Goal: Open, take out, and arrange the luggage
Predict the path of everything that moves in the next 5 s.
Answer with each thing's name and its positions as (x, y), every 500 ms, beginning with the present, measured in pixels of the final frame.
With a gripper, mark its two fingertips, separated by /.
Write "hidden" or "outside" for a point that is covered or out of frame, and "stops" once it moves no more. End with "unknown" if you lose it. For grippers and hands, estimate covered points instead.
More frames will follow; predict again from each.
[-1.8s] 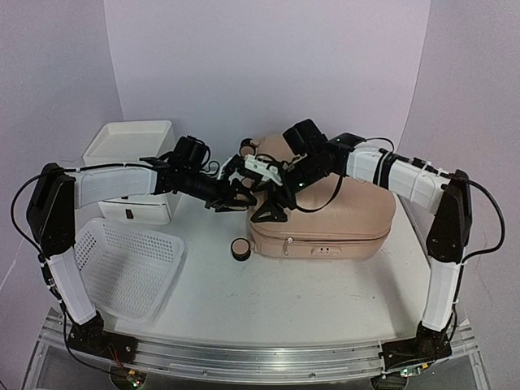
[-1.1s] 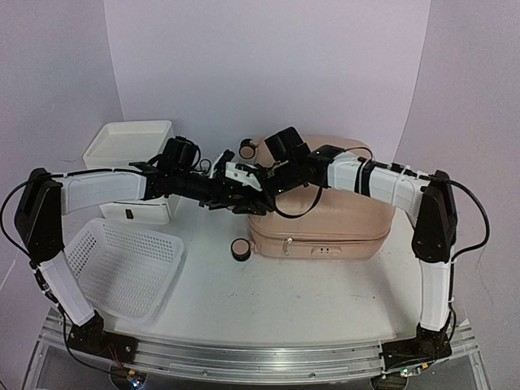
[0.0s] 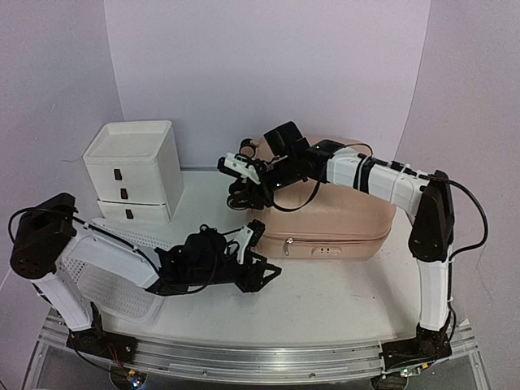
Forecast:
pink hard-shell suitcase: (318, 199) (318, 199) (319, 199) (319, 199) (320, 199) (322, 199) (328, 202) (333, 204) (338, 205) (344, 208) (346, 210)
robot's left gripper: (266, 260)/(280, 270) (276, 254)/(291, 256) (284, 254)/(296, 253) (287, 252)/(294, 251) (290, 247)/(293, 247) (283, 247)/(283, 247) (273, 254)/(274, 255) (278, 257)/(279, 258) (280, 251)/(280, 252) (276, 243)/(276, 243) (280, 242)/(280, 243)
robot's right gripper: (233, 204)/(235, 188) (234, 204)/(236, 189) (234, 204)/(236, 189) (235, 203)/(237, 189) (236, 204)/(238, 189) (239, 207)/(241, 192) (257, 216)/(255, 202) (266, 219)/(263, 205) (272, 213)/(270, 202) (284, 222)/(280, 210) (290, 227)/(285, 215)

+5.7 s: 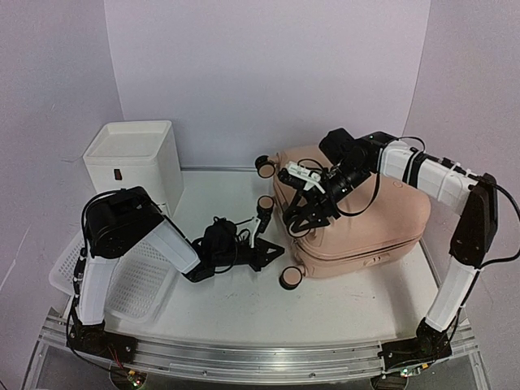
pink hard-shell suitcase: (348, 211) (349, 212) (350, 214) (351, 215) (351, 216) (353, 221) (353, 224) (356, 222) (362, 219) stops
robot's left gripper: (282, 249)/(283, 250) (279, 252)/(286, 258) (295, 244)/(300, 252) (300, 251)/(301, 253) (296, 248)/(297, 249) (282, 228)/(284, 229) (266, 203)/(268, 203) (272, 194)/(274, 194) (240, 190)/(258, 194) (288, 234)/(301, 250) (302, 217)/(318, 234)
robot's right gripper: (293, 229)/(289, 217) (295, 231)/(291, 219) (296, 233)/(292, 221) (297, 235)/(292, 223) (297, 236)/(293, 224) (302, 248)/(297, 234) (308, 254)/(301, 239) (306, 247)/(300, 233) (280, 204)/(283, 194) (271, 174)/(278, 167) (268, 163)/(277, 160)

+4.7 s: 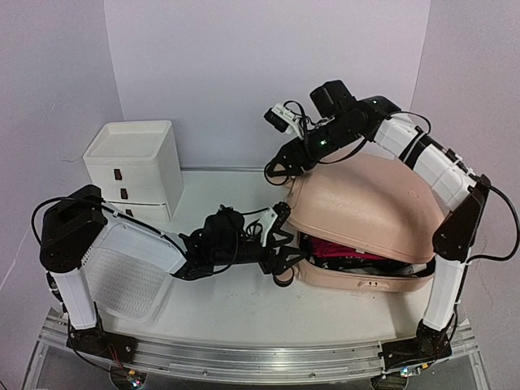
pink hard-shell suitcase: (363, 220) (364, 216) (365, 212) (366, 206) (368, 197) (371, 189) (368, 184) (362, 177) (356, 170) stops
red folded shirt: (354, 231) (354, 231) (354, 231) (353, 231) (353, 231) (353, 231) (353, 229) (351, 225) (350, 221) stops
robot's left gripper: (293, 238)/(306, 254) (304, 215)/(321, 231) (309, 180)/(328, 193) (312, 151)/(332, 161) (309, 127)/(330, 136) (284, 171)/(304, 183) (275, 222)/(296, 230) (283, 225)/(294, 226) (291, 222)/(298, 221) (294, 210)/(301, 208) (273, 211)/(289, 208)
robot's right gripper: (269, 171)/(277, 166) (277, 155)/(298, 157) (399, 145)/(429, 138) (430, 192)/(454, 163) (418, 167)/(434, 130) (410, 117)/(418, 100) (412, 90)/(413, 88) (397, 77)/(399, 75) (368, 67)/(370, 65) (362, 70)/(369, 65) (347, 136)/(371, 124)

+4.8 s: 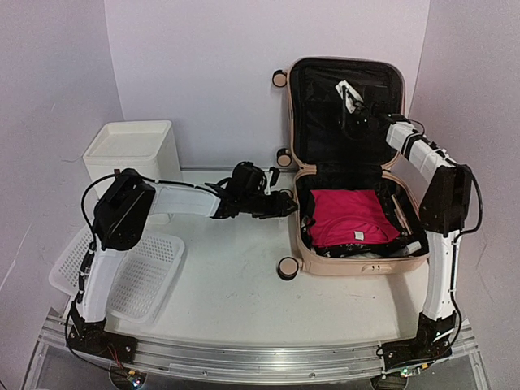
white perforated basket: (119, 270) (119, 270) (119, 270) (119, 270) (119, 270) (119, 270) (128, 268) (166, 258) (187, 249) stops
robot's left gripper: (281, 210)/(296, 208) (276, 219)/(294, 216) (297, 239)/(310, 237) (290, 231)/(306, 232) (240, 201)/(262, 206) (164, 246)/(189, 246) (180, 262)/(198, 261) (236, 238)/(253, 235) (239, 227)/(261, 225) (220, 224)/(242, 222) (219, 223)/(241, 222)
robot's right gripper: (339, 117)/(362, 103) (379, 183)/(407, 186) (400, 257)/(430, 269) (382, 260)/(411, 272) (377, 244)/(404, 252) (374, 244)/(401, 250) (376, 242)/(404, 246) (379, 240)/(407, 244) (336, 204)/(349, 213) (309, 203)/(315, 207) (301, 222)/(301, 222)

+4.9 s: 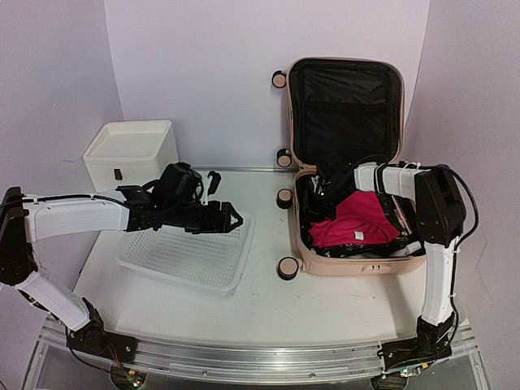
white perforated basket: (187, 249) (187, 249) (187, 249) (187, 249) (188, 248) (204, 242) (219, 235) (224, 233) stops
robot's left gripper: (219, 223)/(241, 222) (219, 223)/(241, 222) (222, 230)/(244, 229) (225, 239)/(246, 238) (240, 254)/(256, 254) (273, 240)/(289, 236) (262, 237)/(278, 234) (247, 247)/(264, 245) (244, 250)/(262, 247) (246, 253)/(264, 251) (248, 260)/(268, 259)
robot's right gripper: (301, 221)/(301, 221) (304, 216)/(318, 218) (316, 228)/(321, 228) (334, 240)/(338, 240) (335, 224)/(347, 224) (324, 228)/(338, 226) (318, 235)/(329, 230) (313, 240)/(330, 230) (317, 237)/(331, 226) (322, 230)/(326, 227) (322, 228)/(326, 226)

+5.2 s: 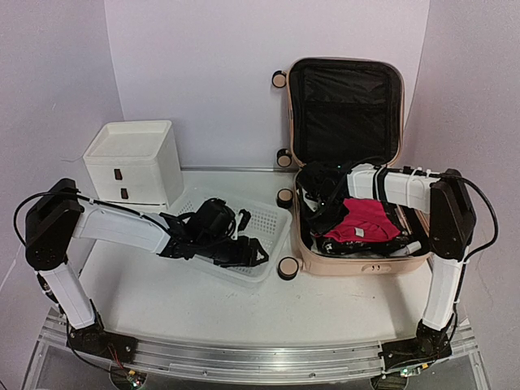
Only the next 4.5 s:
robot's left gripper: (248, 260)/(267, 259) (247, 261)/(267, 260) (246, 262)/(266, 261) (246, 263)/(267, 261) (246, 263)/(267, 262) (248, 263)/(270, 262) (249, 263)/(271, 261) (261, 247)/(281, 239) (262, 258)/(284, 247) (265, 244)/(288, 243)
robot's right gripper: (322, 229)/(327, 225) (323, 228)/(330, 223) (324, 228)/(331, 223) (327, 225)/(331, 223) (328, 225)/(332, 224) (330, 223)/(333, 223) (335, 224)/(338, 224) (329, 220)/(331, 221) (332, 210)/(333, 211) (330, 210)/(332, 211)

